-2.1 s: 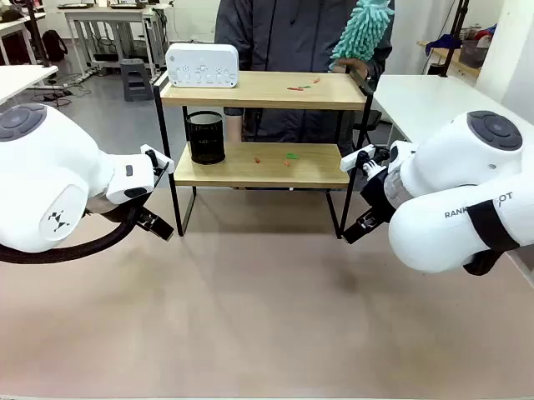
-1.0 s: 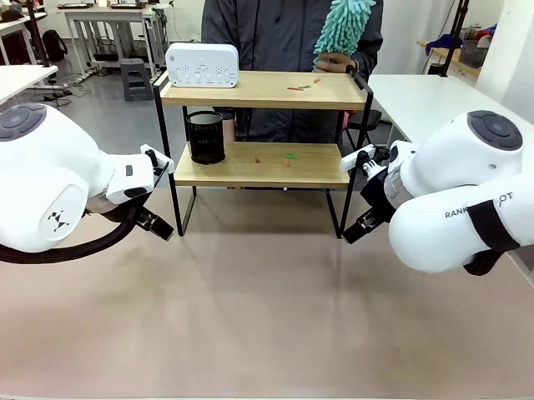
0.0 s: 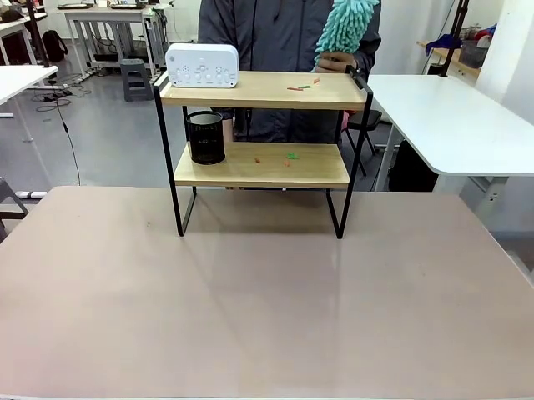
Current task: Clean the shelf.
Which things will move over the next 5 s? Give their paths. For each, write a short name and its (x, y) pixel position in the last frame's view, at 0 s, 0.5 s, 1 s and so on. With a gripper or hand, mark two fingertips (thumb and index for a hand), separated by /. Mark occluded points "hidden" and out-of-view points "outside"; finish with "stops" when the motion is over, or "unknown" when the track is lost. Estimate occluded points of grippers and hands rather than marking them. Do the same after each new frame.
teal microfiber duster: (347, 23) (376, 36) (398, 86) (405, 115) (405, 113) (405, 112) (404, 113) (404, 114) (404, 115) (414, 108) (457, 116)
hand on the left: (236, 177)/(234, 189) (236, 177)/(234, 189) (236, 177)/(234, 189) (237, 177)/(234, 189) (238, 177)/(236, 189) (238, 177)/(236, 189) (237, 177)/(234, 189) (236, 177)/(234, 189) (236, 177)/(233, 189) (232, 177)/(230, 189) (221, 176)/(219, 189)
hand on the right: (331, 51)/(320, 55) (352, 65)/(344, 72) (376, 86)/(367, 95) (388, 95)/(376, 106) (389, 93)/(377, 104) (388, 92)/(376, 103) (387, 93)/(375, 103) (386, 93)/(375, 104) (387, 95)/(374, 105) (374, 126)/(367, 136) (340, 168)/(346, 182)
robot's right gripper: outside outside outside outside (499, 125)/(500, 75) (438, 138)/(436, 95) (430, 137)/(430, 95) (419, 131)/(419, 104) (415, 123)/(415, 117) (416, 121)/(416, 116) (517, 110)/(517, 104)

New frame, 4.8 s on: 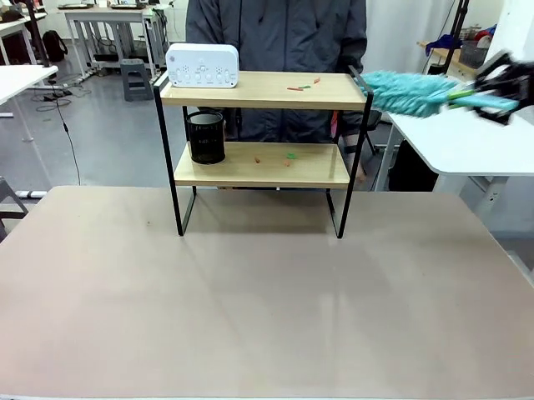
teal microfiber duster: (427, 94) (501, 148) (498, 178) (498, 175) (498, 175) (498, 175) (473, 184) (430, 196) (395, 190) (370, 168) (344, 169)
black mesh pen cup: (206, 138) (206, 138) (206, 138) (206, 138) (204, 138) (260, 70) (280, 38) (277, 39) (278, 33) (292, 24) (305, 21)
hand on the left: (228, 177)/(225, 189) (212, 175)/(210, 188) (207, 174)/(205, 187) (210, 175)/(209, 188) (216, 176)/(214, 188) (211, 175)/(210, 188) (208, 175)/(207, 188) (205, 174)/(204, 187) (205, 175)/(204, 187) (216, 175)/(215, 188) (228, 176)/(226, 189)
hand on the right: (353, 170)/(360, 183) (321, 164)/(325, 179) (320, 164)/(323, 179) (259, 120)/(260, 137) (212, 111)/(208, 142) (270, 53)/(270, 58) (290, 20)/(291, 19) (287, 21)/(287, 19) (287, 15)/(287, 12) (303, 6)/(301, 3) (317, 3)/(315, 0)
robot's right gripper: (454, 106)/(453, 100) outside outside outside outside outside outside (464, 232)/(460, 233) (451, 226)/(446, 227) (398, 188)/(393, 187) (371, 200)/(365, 200)

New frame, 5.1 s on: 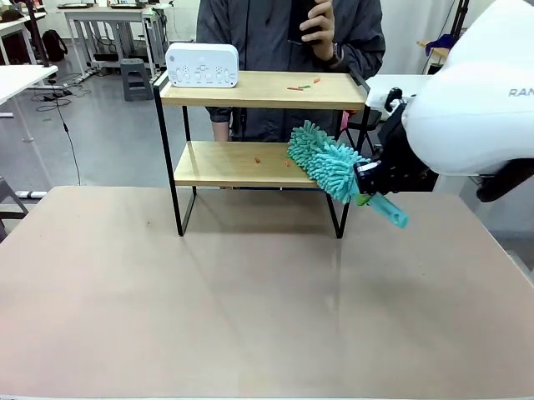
teal microfiber duster: (339, 173) (315, 168) (277, 173) (299, 204) (370, 195) (496, 196) (505, 195) (507, 195) (507, 194) (506, 194) (505, 178)
black mesh pen cup: (305, 20) (305, 21) (305, 21) (302, 20) (300, 22) (300, 23) (253, 88) (234, 112) (222, 124) (212, 134) (212, 134)
white power strip: (202, 65) (202, 65) (202, 65) (202, 65) (202, 65) (202, 65) (202, 65) (202, 65) (202, 65) (213, 53) (266, 5)
wide green clip: (291, 156) hidden hidden (188, 289) (186, 293) stops
small red clip: (257, 160) (257, 160) (217, 169) (194, 262) stops
small orange clip: (286, 163) (271, 164) hidden (196, 258) stops
hand on the left: (229, 177)/(228, 189) (230, 177)/(229, 189) (231, 177)/(229, 189) (231, 177)/(229, 189) (230, 177)/(228, 189) (229, 177)/(228, 189) (231, 177)/(229, 189) (232, 176)/(230, 188) (233, 174)/(231, 187) (235, 173)/(232, 186) (240, 173)/(237, 185)
hand on the right: (317, 3)/(315, 0) (315, 3)/(314, 1) (316, 3)/(315, 1) (313, 3)/(312, 1) (311, 4)/(309, 2) (310, 5)/(309, 3) (264, 79)/(259, 88) (234, 77)/(223, 82) (209, 56)/(189, 52) (204, 33)/(181, 25) (273, 4)/(267, 7)
robot's right gripper: (365, 202)/(360, 202) (341, 196)/(336, 196) (310, 199)/(306, 199) (364, 220)/(363, 220) (432, 217)/(432, 216) outside outside stops

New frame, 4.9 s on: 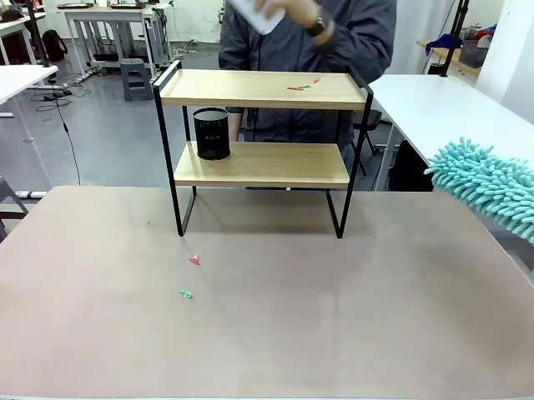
teal microfiber duster: (506, 194) (501, 114) (471, 97) (451, 71) (413, 43) (371, 55) (354, 72) (345, 83) (342, 93) (407, 52) (481, 112)
white power strip: (255, 6) (309, 3) (294, 2) (288, 2) (294, 0) hidden hidden hidden hidden hidden (262, 25)
thin red clip: (295, 88) (295, 88) (295, 88) (295, 88) (295, 88) (295, 88) (295, 88) (263, 199) (238, 287) stops
thin green clip: (305, 87) (305, 87) (305, 87) (305, 87) (305, 87) (305, 87) (305, 87) (264, 184) (232, 262) stops
thin orange clip: (316, 80) (316, 80) (316, 80) (316, 80) (316, 80) (316, 80) (316, 80) (277, 204) (246, 302) stops
hand on the left: (240, 173)/(238, 185) (238, 173)/(235, 186) (225, 173)/(223, 186) (219, 173)/(217, 186) (220, 173)/(218, 186) (232, 175)/(229, 188) (241, 176)/(239, 188) stops
hand on the right: (265, 3)/(255, 8) (304, 8)/(318, 0) (288, 5)/(302, 0) (281, 3)/(296, 0) (285, 0)/(300, 0) (300, 1)/(312, 0) (307, 1)/(320, 0) (309, 1)/(321, 0) (310, 2)/(321, 0) (309, 10)/(316, 2) (281, 9)/(275, 18)
robot's right gripper: outside outside (475, 121)/(470, 119) (493, 114)/(488, 112) (445, 70)/(439, 69) (397, 81)/(390, 81) (377, 98)/(371, 97) (364, 109)/(361, 106) (422, 106)/(421, 100) (480, 73)/(481, 66) outside

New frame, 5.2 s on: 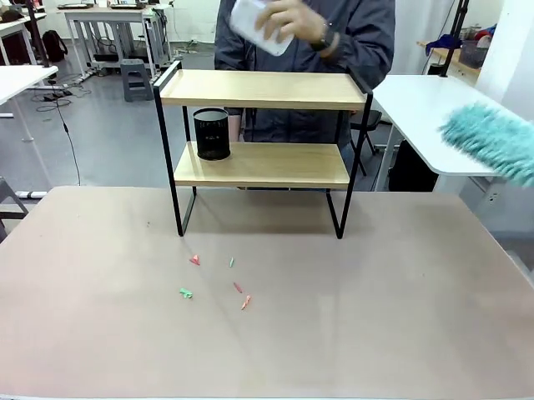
teal microfiber duster: (509, 148) (512, 139) (512, 138) (512, 138) (484, 145) (418, 184) (405, 196) (353, 208) (322, 213) (318, 211) (316, 211)
white power strip: (262, 25) (214, 56) (204, 63) stops
hand on the left: (241, 173)/(239, 186) (239, 173)/(237, 186) (238, 175)/(235, 188) (240, 176)/(239, 189) (245, 176)/(243, 189) (248, 176)/(246, 189) (237, 176)/(234, 189) (224, 175)/(222, 188) stops
hand on the right: (267, 7)/(255, 25) (211, 34)/(189, 27) (274, 116)/(273, 124) (341, 165)/(344, 180) (350, 172)/(352, 185) (359, 170)/(361, 184) (349, 169)/(352, 183) (334, 169)/(336, 183) outside outside outside
robot's left gripper: outside outside outside outside (14, 136)/(21, 161) (151, 169)/(163, 189) (154, 170)/(164, 189) (217, 164)/(214, 182) (239, 196)/(240, 208) (235, 228)/(246, 236) (241, 231)/(248, 235)
robot's right gripper: outside outside outside outside outside (493, 176)/(493, 173) (510, 211)/(511, 209) (446, 205)/(448, 204) (405, 196)/(406, 194) (414, 193)/(416, 191) (418, 194)/(420, 191)

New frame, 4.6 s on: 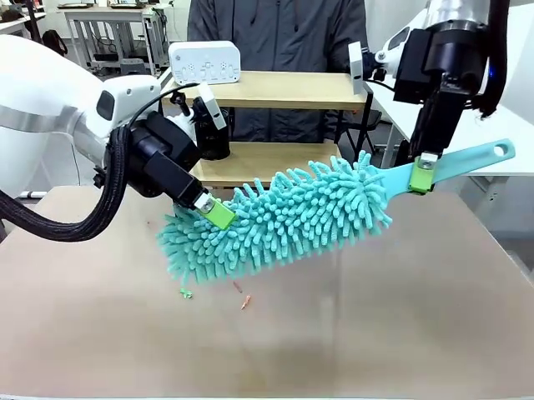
teal microfiber duster: (317, 210) (316, 212) (314, 214) (307, 212) (281, 179) (179, 101) (49, 81) (31, 138) (46, 150) (61, 159) (71, 153)
hand on the left: (221, 175)/(219, 188) (222, 175)/(220, 188) (223, 175)/(221, 188) (225, 175)/(223, 188) (226, 175)/(224, 188) (227, 175)/(224, 189) (225, 176)/(222, 189) (199, 168)/(195, 179) (141, 150)/(133, 154) (96, 134)/(85, 132) (102, 128)/(91, 126)
robot's left gripper: (243, 235)/(249, 239) (246, 235)/(248, 235) (246, 234)/(248, 235) (244, 238)/(246, 239) (212, 215)/(215, 216) (127, 83)/(133, 88) (4, 92)/(7, 99) (38, 158)/(37, 165) (49, 165)/(48, 173) (48, 163)/(47, 171) (60, 140)/(56, 182)
robot's right gripper: (416, 193)/(418, 191) (419, 194)/(421, 191) (416, 193)/(426, 179) (416, 172)/(427, 144) (474, 181)/(489, 138) (469, 203)/(481, 162) (473, 199)/(485, 157) stops

